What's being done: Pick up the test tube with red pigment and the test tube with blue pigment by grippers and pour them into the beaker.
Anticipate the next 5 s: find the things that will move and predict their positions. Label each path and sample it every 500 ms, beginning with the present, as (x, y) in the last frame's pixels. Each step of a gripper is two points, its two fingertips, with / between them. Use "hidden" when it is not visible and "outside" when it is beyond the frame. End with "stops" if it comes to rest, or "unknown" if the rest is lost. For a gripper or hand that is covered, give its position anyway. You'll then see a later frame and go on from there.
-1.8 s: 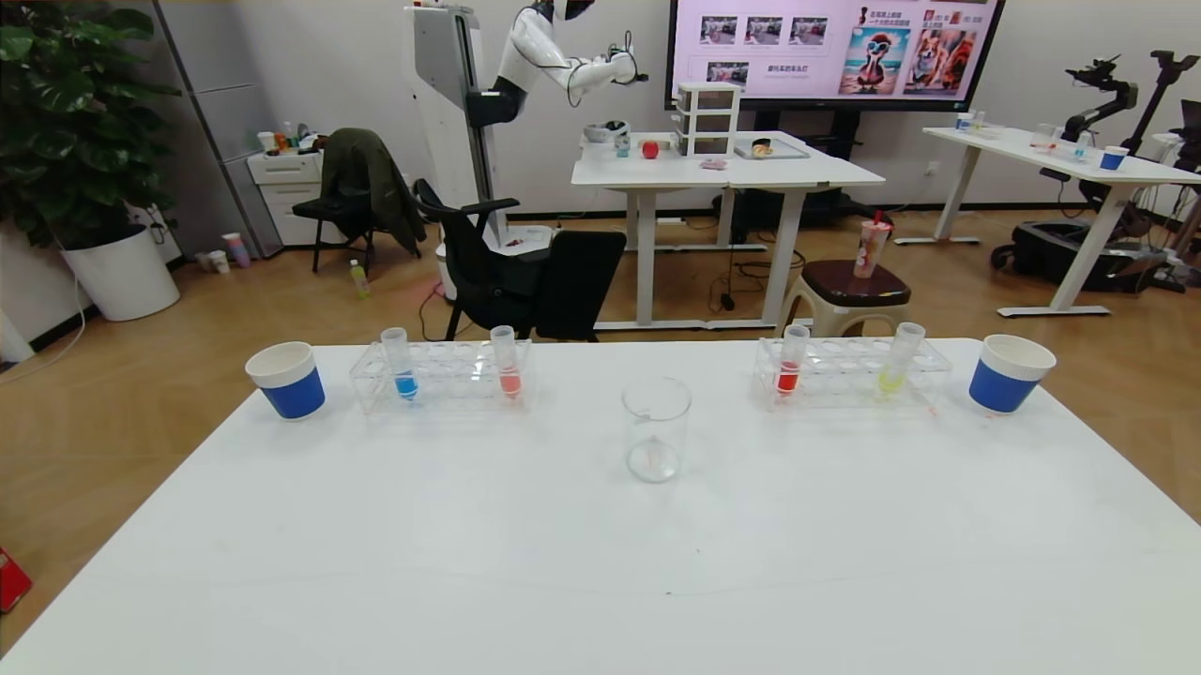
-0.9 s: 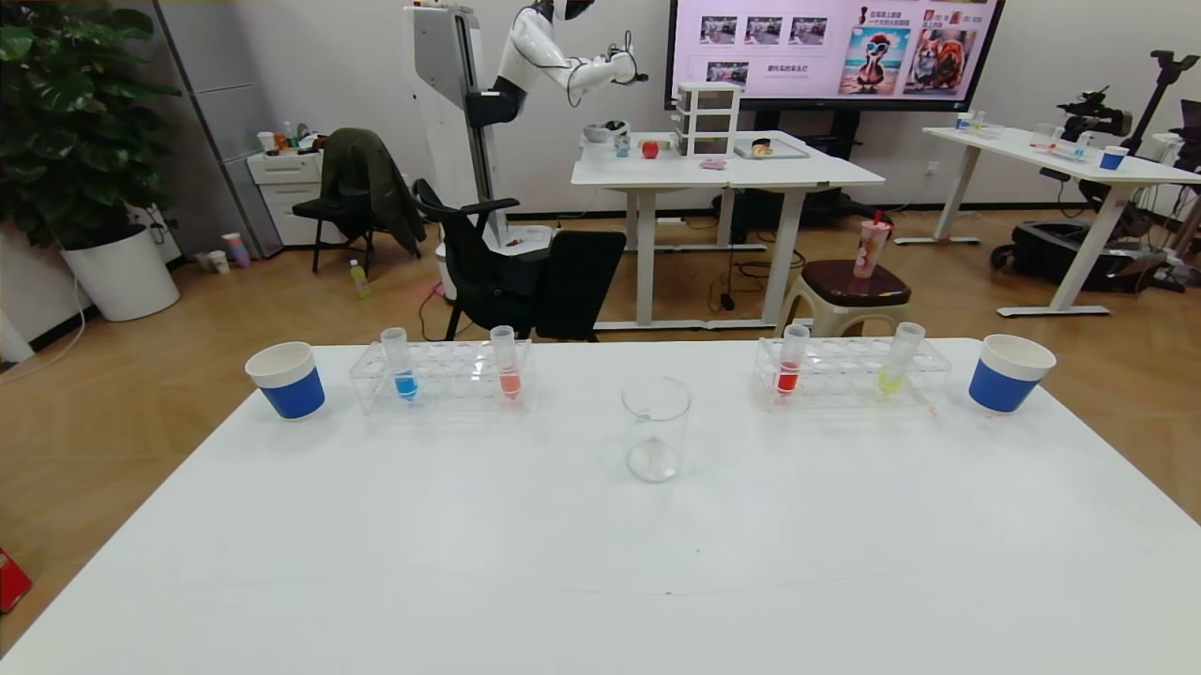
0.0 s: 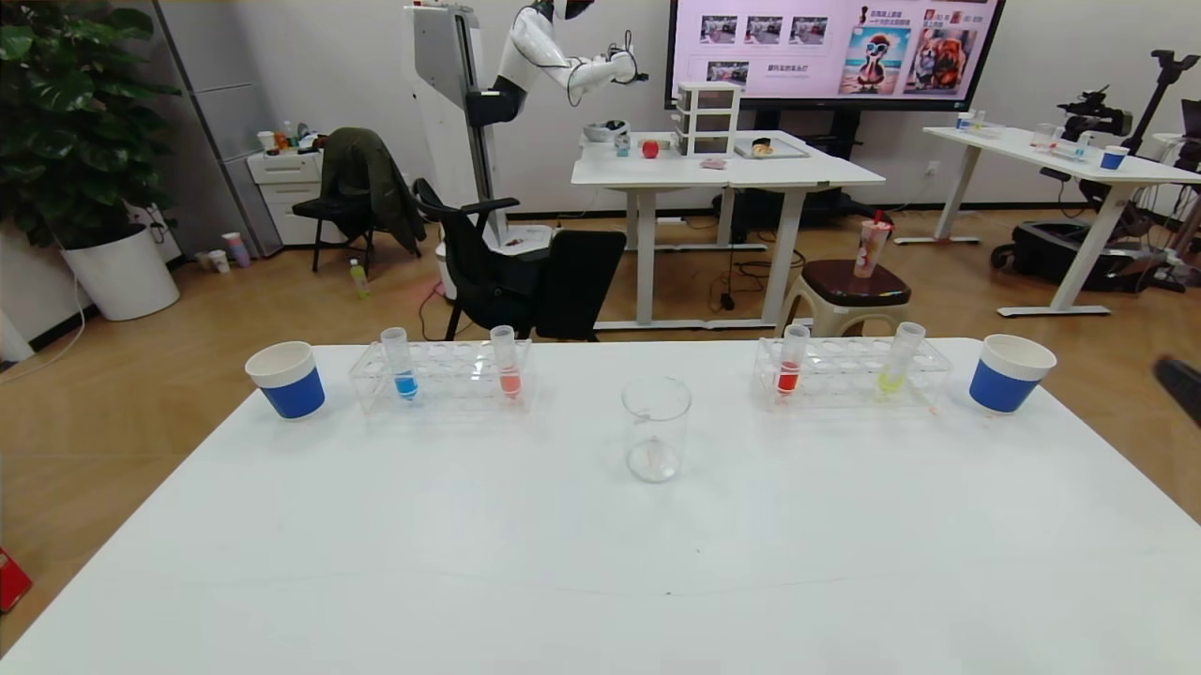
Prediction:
test tube with red pigment: (792, 362) (792, 362) (792, 362) (792, 362) (792, 362) (792, 362) (794, 354) (796, 305) (750, 289) (705, 286) (684, 291)
robot's right gripper: (1154, 344)/outside (894, 312)/(989, 302) (788, 337)/(865, 332) (765, 344)/(836, 343) (760, 323)/(826, 324) (777, 324)/(794, 324) (779, 316)/(797, 316) (785, 264)/(805, 264) (748, 247)/(767, 244) (669, 265)/(685, 248) (655, 283)/(666, 260)

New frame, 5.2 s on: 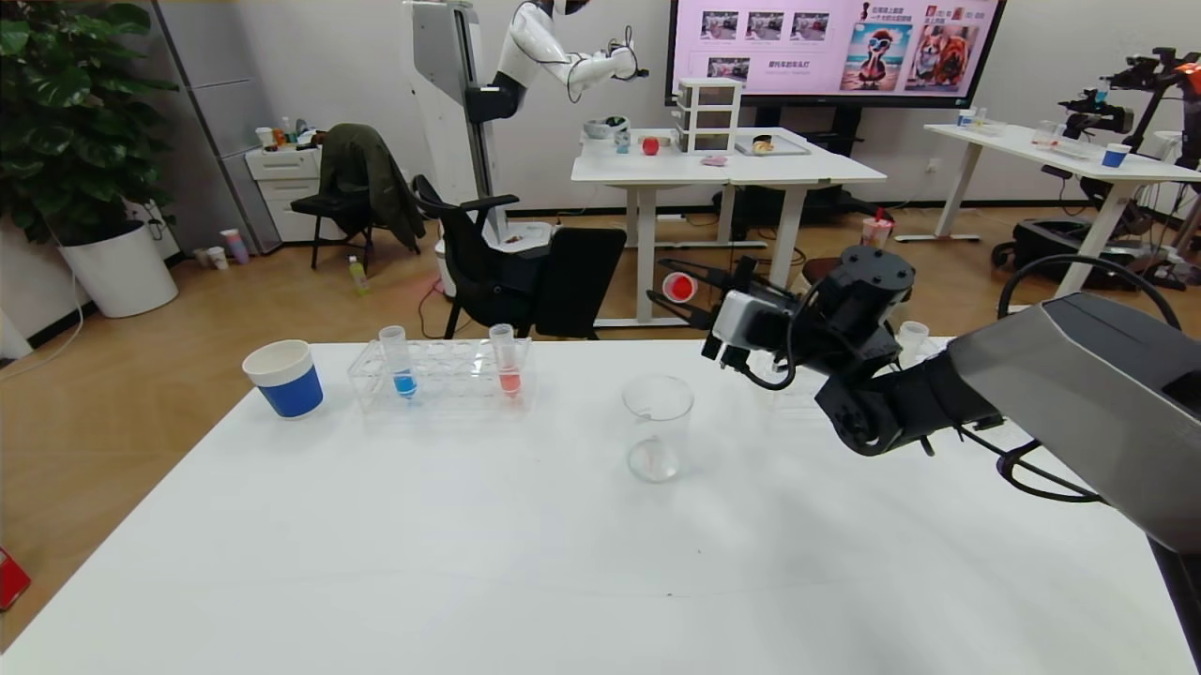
test tube with red pigment: (681, 287) (685, 303) (677, 314) (672, 320) (670, 321) (672, 319) (691, 288) (752, 242) (809, 253) (867, 280) (996, 268)
robot's right gripper: (652, 279)/(662, 256) (654, 302)/(661, 281) (650, 318)/(655, 299) (640, 324)/(644, 305) (640, 331)/(642, 315) (639, 335)/(641, 320) (659, 274)/(668, 253) (740, 183)/(763, 172) (758, 253)/(779, 248) (838, 251)/(860, 248) (990, 218)/(1014, 218)

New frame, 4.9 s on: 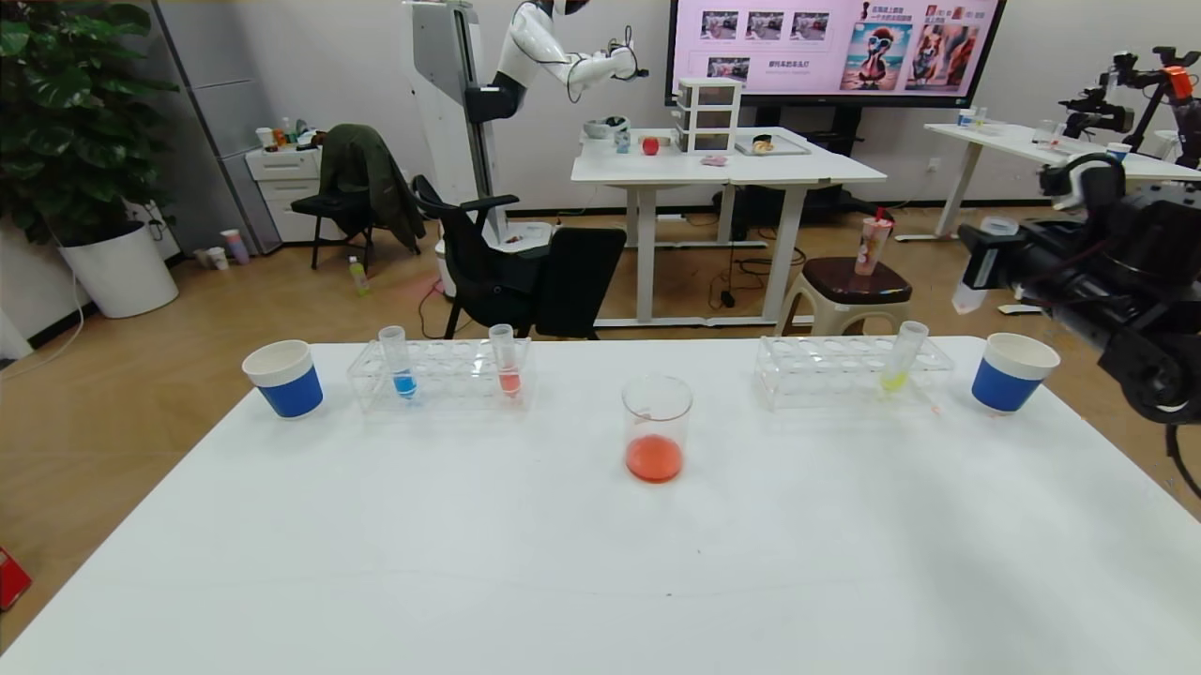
test tube with red pigment: (981, 266) (1080, 277) (1070, 300) (1038, 327) (1021, 349) (1004, 362) stops
robot's right gripper: (970, 221)/(994, 221) (1068, 234)/(1092, 236) (1059, 260)/(1083, 262) (1029, 291)/(1051, 293) (999, 303)/(1060, 308) (966, 288)/(1042, 292) (873, 231)/(951, 232) (1036, 75)/(1148, 81) outside outside outside

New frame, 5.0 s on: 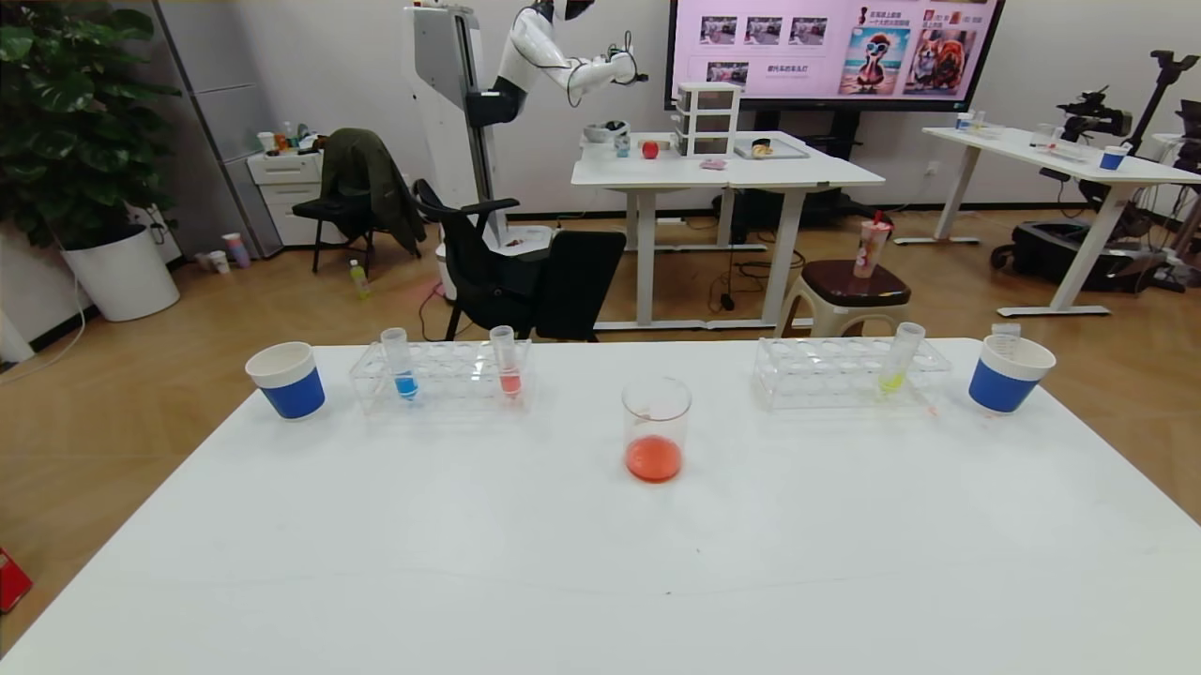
test tube with blue pigment: (400, 366) (400, 366) (400, 366) (400, 366) (400, 366) (400, 366) (400, 366) (400, 366) (400, 366) (396, 341) (392, 306)
robot's left gripper: outside outside outside (59, 358)/(200, 366) (268, 326)/(365, 325) (349, 382)/(427, 377) (358, 355)/(433, 351) (369, 340)/(440, 337) (396, 338)/(410, 337) (393, 325)/(412, 324) (376, 273)/(397, 272)

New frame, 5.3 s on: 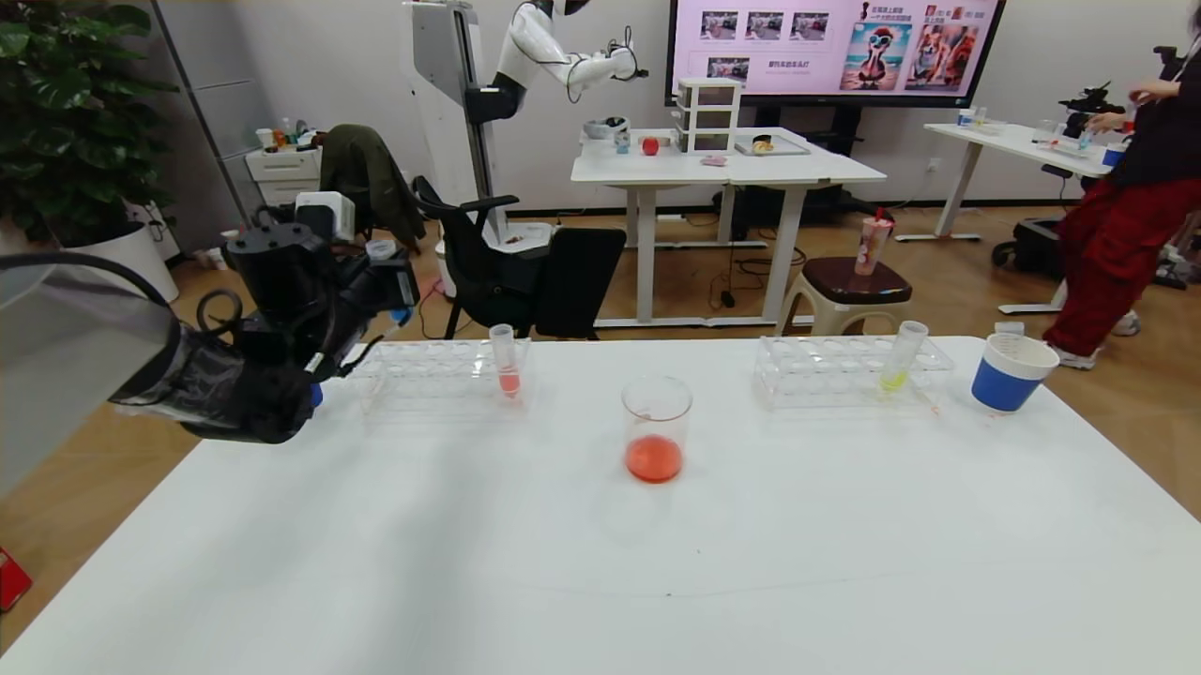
test tube with blue pigment: (390, 283) (471, 275) (551, 266) (610, 274) (625, 311) (627, 321) (629, 330) (631, 335) (631, 334) (631, 312) (602, 278)
robot's left gripper: (385, 251)/(406, 251) (506, 179)/(527, 184) (601, 200)/(618, 216) (640, 251)/(649, 273) (652, 298)/(656, 320) (666, 315)/(667, 335) (668, 325)/(667, 344) (662, 337)/(659, 353) (667, 339)/(664, 355) (669, 312)/(669, 332) (631, 226)/(647, 245)

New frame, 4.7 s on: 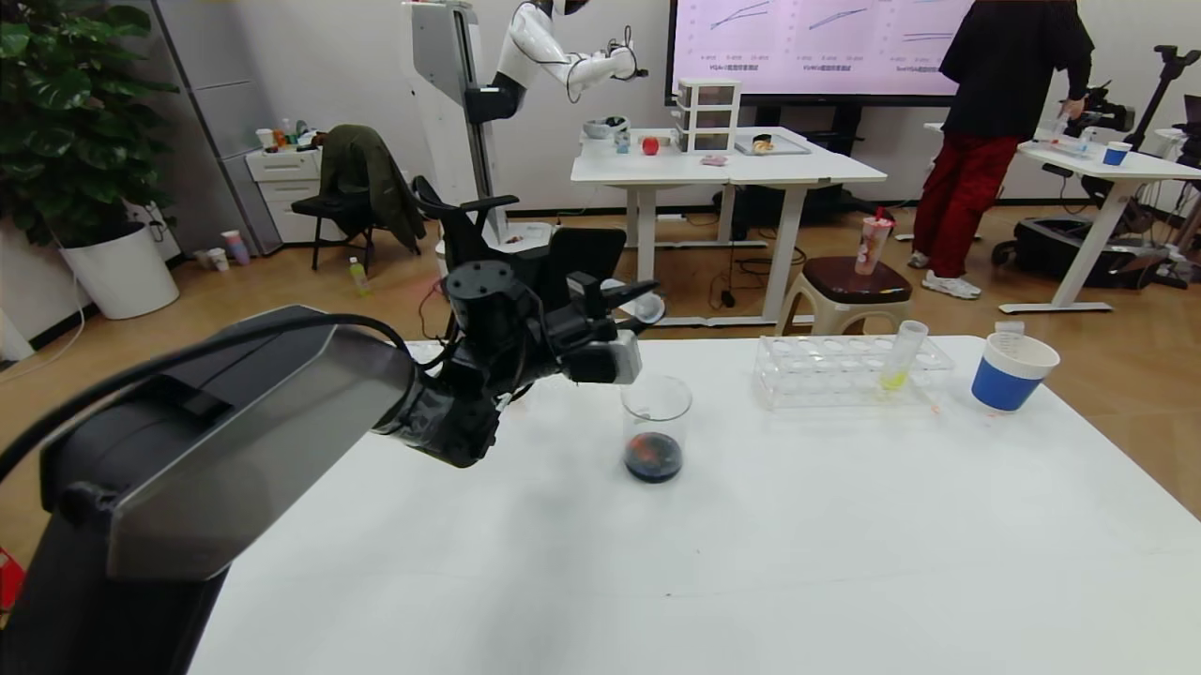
test tube with blue pigment: (631, 300) (588, 267) (564, 300) (520, 304) (446, 303) (360, 309) (274, 314) (260, 329) (272, 348) (282, 364) hidden
robot's left gripper: (663, 288)/(667, 309) (601, 208)/(621, 221) (549, 262)/(571, 262) (536, 276)/(558, 276) (375, 250)/(398, 248) (257, 246)/(280, 242) (243, 281)/(265, 276) (260, 315)/(280, 310) (264, 326)/(288, 320) (241, 319)/(316, 302) (349, 267)/(424, 259)

